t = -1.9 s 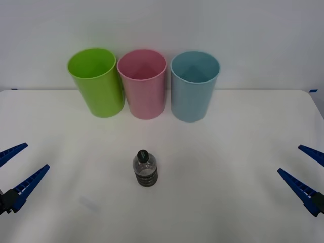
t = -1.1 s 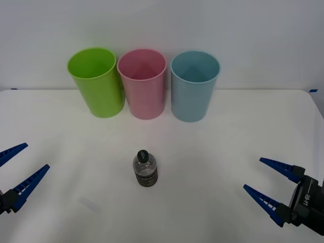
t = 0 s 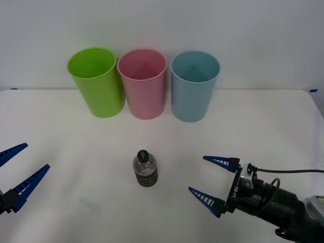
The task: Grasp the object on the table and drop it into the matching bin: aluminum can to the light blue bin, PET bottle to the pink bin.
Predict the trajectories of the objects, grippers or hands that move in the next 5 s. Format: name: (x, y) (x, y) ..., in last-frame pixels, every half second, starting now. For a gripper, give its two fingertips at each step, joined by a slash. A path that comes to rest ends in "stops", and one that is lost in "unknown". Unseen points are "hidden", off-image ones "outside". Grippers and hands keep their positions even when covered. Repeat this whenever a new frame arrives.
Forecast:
clear PET bottle with dark label: (145, 169) (145, 169) (145, 169) (145, 169) (145, 169) (146, 168) (147, 166) (151, 162) (165, 146) (177, 114) (183, 76)
robot's right gripper: (191, 186)/(204, 158) (172, 187)/(186, 158) (154, 187)/(168, 157) (140, 184)/(156, 155) (133, 180)/(148, 153) (134, 177)/(146, 157) (137, 169)/(140, 163) (141, 164)/(145, 158) (152, 149)/(157, 143) (163, 116)/(168, 110) (169, 76)/(175, 71)

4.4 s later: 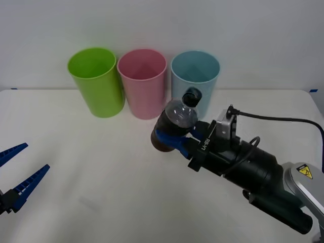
clear PET bottle with dark label: (175, 122) (185, 82) (177, 51) (164, 39) (152, 27) (142, 25) (139, 25) (147, 70) hidden hidden hidden
robot's right gripper: (160, 123)/(165, 117) (169, 83)/(175, 78) (162, 53)/(167, 48) (148, 32)/(154, 29) (141, 24)/(147, 22) (131, 27)/(137, 25) (128, 28)/(138, 25) (120, 32)/(147, 22) (132, 37)/(158, 25) (152, 55)/(178, 39) (177, 94)/(201, 74)

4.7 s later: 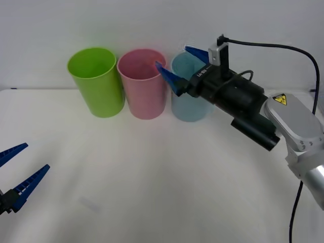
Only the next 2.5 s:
robot's right gripper: (161, 67)/(186, 49) (185, 107)/(208, 86) (207, 138)/(229, 114) (226, 164)/(245, 136) (251, 185)/(265, 153) (259, 197)/(274, 166)

